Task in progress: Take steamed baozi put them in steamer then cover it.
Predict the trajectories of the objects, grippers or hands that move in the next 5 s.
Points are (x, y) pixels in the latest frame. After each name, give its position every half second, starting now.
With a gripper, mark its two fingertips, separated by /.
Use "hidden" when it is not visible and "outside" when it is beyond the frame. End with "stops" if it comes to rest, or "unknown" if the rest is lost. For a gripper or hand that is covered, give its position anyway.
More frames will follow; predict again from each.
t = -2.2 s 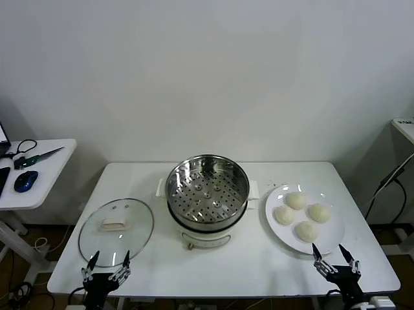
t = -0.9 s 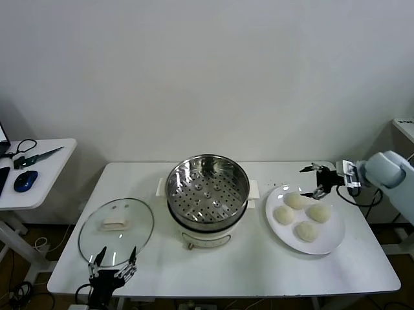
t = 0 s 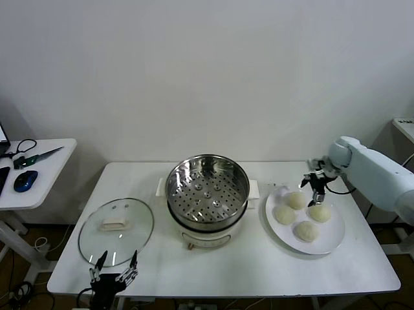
white baozi: (296, 200) (295, 200) (287, 187) (253, 155) (215, 169) (208, 177) stops
robot's right gripper: (303, 190)/(309, 210) (297, 193)/(301, 210) (289, 173)/(294, 189) (232, 148)/(247, 160) (203, 171)/(221, 175) (201, 175)/(219, 179) (200, 169)/(222, 175) (249, 143)/(267, 160) (295, 180)/(305, 202) (291, 197)/(296, 219) (284, 203)/(288, 223)

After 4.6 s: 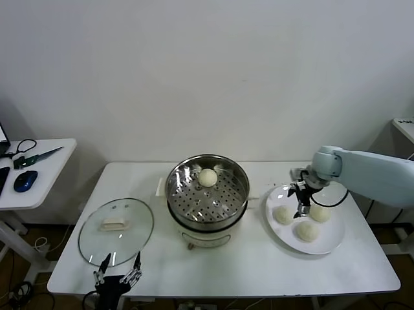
white baozi: (284, 215) (282, 215) (281, 205) (257, 164) (222, 169) (191, 185) (188, 192) stops
robot's left gripper: (111, 253)/(139, 251) (111, 253)/(139, 251) (112, 253)/(141, 250) (118, 249)/(146, 247) (120, 248)/(148, 247) (119, 249)/(147, 248) (119, 249)/(147, 248) (119, 246)/(148, 246) (118, 246)/(147, 245) (118, 249)/(146, 248) (118, 250)/(146, 249)
robot's right gripper: (289, 199)/(293, 220) (284, 204)/(287, 222) (280, 196)/(283, 211) (253, 147)/(256, 164) (200, 162)/(203, 179) (189, 178)/(192, 195) (188, 180)/(192, 202) (232, 164)/(240, 186) (298, 193)/(308, 216) (309, 214)/(317, 237) (307, 221)/(312, 240)

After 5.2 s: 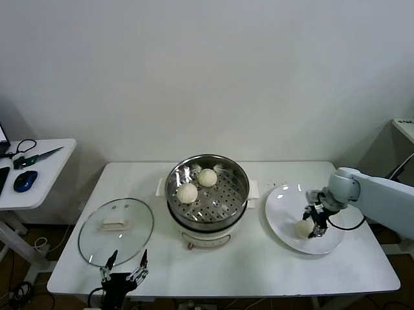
white baozi: (305, 229) (293, 185) (231, 172) (217, 194) (205, 211) stops
white baozi: hidden (319, 212) (319, 212) (319, 212) (319, 212) (319, 212) (319, 212) (319, 212) (318, 212) (318, 206) (291, 176)
robot's right gripper: (305, 220)/(310, 238) (283, 168)/(294, 184) (217, 172)/(238, 181) (198, 204)/(219, 206) (192, 209)/(218, 211) (239, 160)/(264, 172) (314, 174)/(329, 195) (325, 198)/(334, 220) (319, 202)/(325, 222) (320, 203)/(325, 221) (291, 159)/(296, 177)

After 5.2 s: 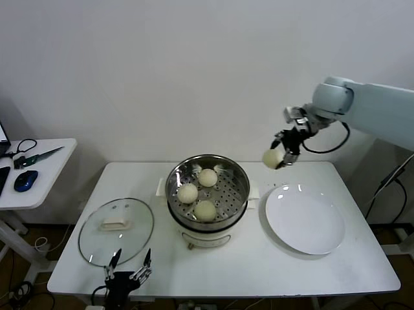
white baozi: (273, 158) (231, 174) (225, 190) stops
robot's left gripper: (121, 248)/(150, 248) (118, 245)/(146, 245) (115, 244)/(144, 243) (114, 243)/(143, 243) (112, 243)/(141, 242) (106, 235)/(136, 235) (96, 231)/(127, 232) (84, 225)/(116, 228) (92, 216)/(111, 228) (104, 218)/(111, 230) (107, 210)/(111, 223)
robot's right gripper: (268, 152)/(273, 171) (229, 168)/(235, 187) (225, 183)/(231, 201) (224, 180)/(230, 202) (226, 139)/(223, 162) (280, 116)/(263, 133) (314, 151)/(292, 163) (327, 216)/(303, 222) (324, 239)/(300, 242) (323, 247)/(298, 248) (322, 252)/(297, 252)

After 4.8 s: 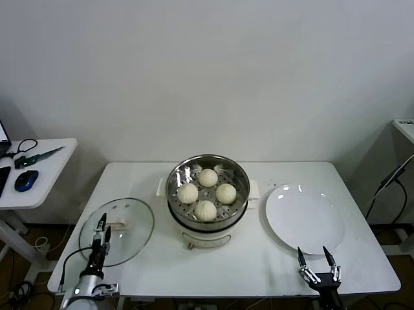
glass lid with white handle: (116, 232) (116, 231) (115, 230) (113, 224) (102, 200) (134, 185) (180, 180) (201, 183) (212, 186) (208, 188) (208, 188)
robot's left gripper: (106, 214)/(111, 226) (107, 209)/(111, 220) (108, 212)/(109, 216) (108, 209)/(108, 210) (91, 182)/(92, 184) (119, 160)/(120, 161) (170, 156)/(171, 158) (204, 158)/(204, 160) (206, 165)/(206, 166) (201, 167)/(201, 168) (198, 169)/(199, 170)
robot's right gripper: (322, 250)/(297, 251) (320, 253)/(295, 254) (318, 253)/(293, 254) (318, 253)/(293, 254) (320, 256)/(294, 257) (319, 256)/(293, 257) (326, 255)/(300, 256) (332, 253)/(305, 254) (334, 253)/(307, 253) stops

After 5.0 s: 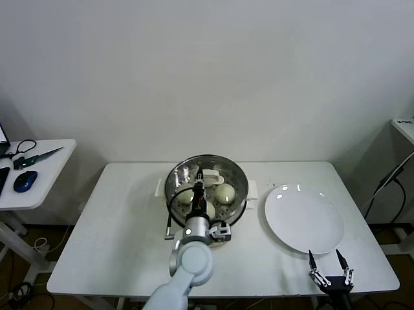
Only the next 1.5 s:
robot's left gripper: (198, 169)/(199, 170) (198, 170)/(201, 178) (178, 163)/(193, 181) (120, 189)/(148, 198)
robot's right gripper: (336, 254)/(309, 254) (334, 252)/(307, 253) (334, 251)/(307, 251) (329, 245)/(302, 245)

